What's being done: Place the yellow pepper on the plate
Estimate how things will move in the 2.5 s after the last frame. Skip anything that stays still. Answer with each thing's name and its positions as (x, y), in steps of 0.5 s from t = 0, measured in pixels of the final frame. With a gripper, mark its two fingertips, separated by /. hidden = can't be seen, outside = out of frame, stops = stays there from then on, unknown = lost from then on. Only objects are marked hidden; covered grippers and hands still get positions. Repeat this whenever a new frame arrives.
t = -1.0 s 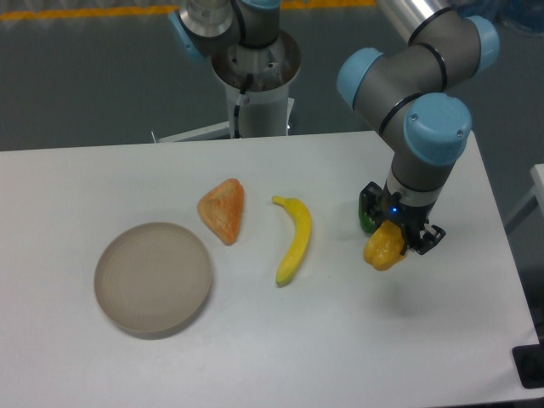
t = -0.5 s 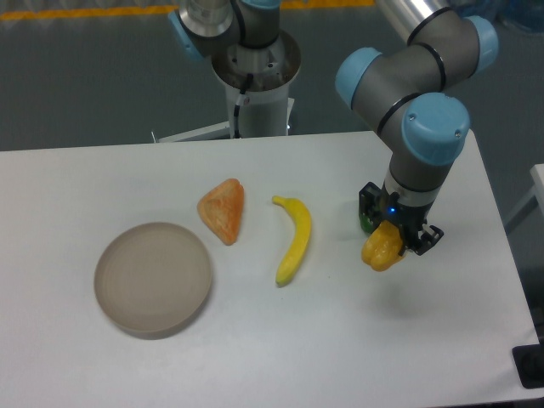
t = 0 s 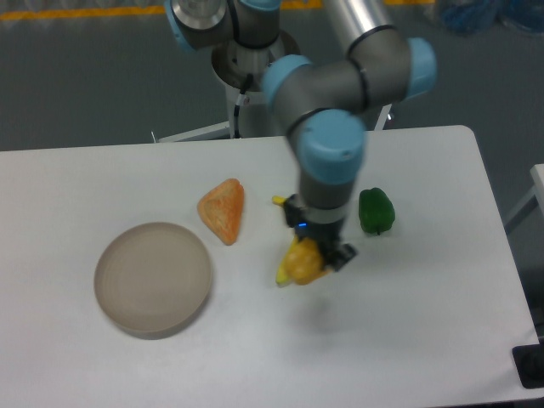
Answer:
yellow bell pepper: (306, 260) (218, 264) (167, 263) (146, 262) stops
gripper: (317, 257)/(312, 252) (190, 254)/(186, 249) (158, 254)/(153, 247) (160, 273)/(134, 238) (226, 265)/(194, 233) (339, 263)/(302, 232)

